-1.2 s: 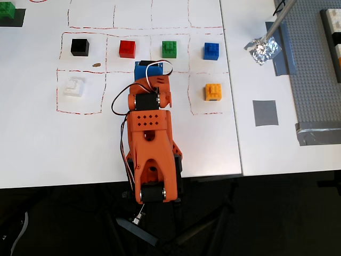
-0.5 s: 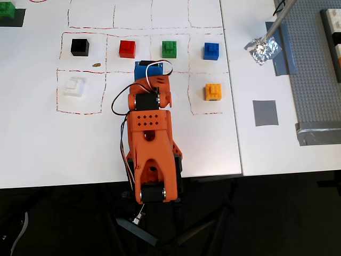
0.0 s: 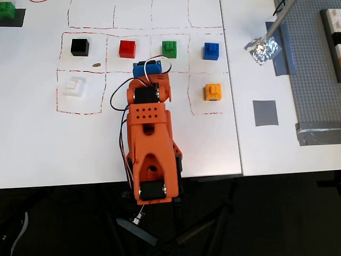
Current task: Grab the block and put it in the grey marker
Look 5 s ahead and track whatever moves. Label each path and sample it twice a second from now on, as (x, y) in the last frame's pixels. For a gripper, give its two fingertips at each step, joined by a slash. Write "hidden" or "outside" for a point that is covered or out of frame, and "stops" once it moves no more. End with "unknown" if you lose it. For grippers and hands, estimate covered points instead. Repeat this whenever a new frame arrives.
gripper: (147, 71)/(147, 71) (114, 68)/(114, 68) (88, 89)/(88, 89) (76, 88)/(79, 75) (77, 91)/(85, 63) (82, 98)/(89, 72) (86, 102)/(91, 84) (85, 98)/(90, 85) (125, 80)/(136, 69) (191, 86)/(206, 80) (242, 104)/(257, 103)

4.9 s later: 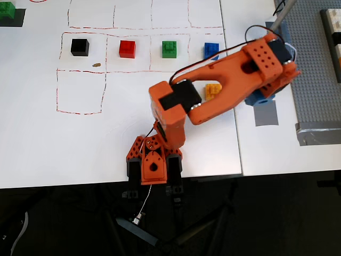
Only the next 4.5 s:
gripper: (236, 100)/(251, 99) (256, 110)/(270, 109) (259, 118)/(273, 117) (257, 118)/(284, 116) (248, 114)/(269, 114) (212, 98)/(212, 98) (172, 71)/(172, 71) (145, 69)/(145, 69) stops

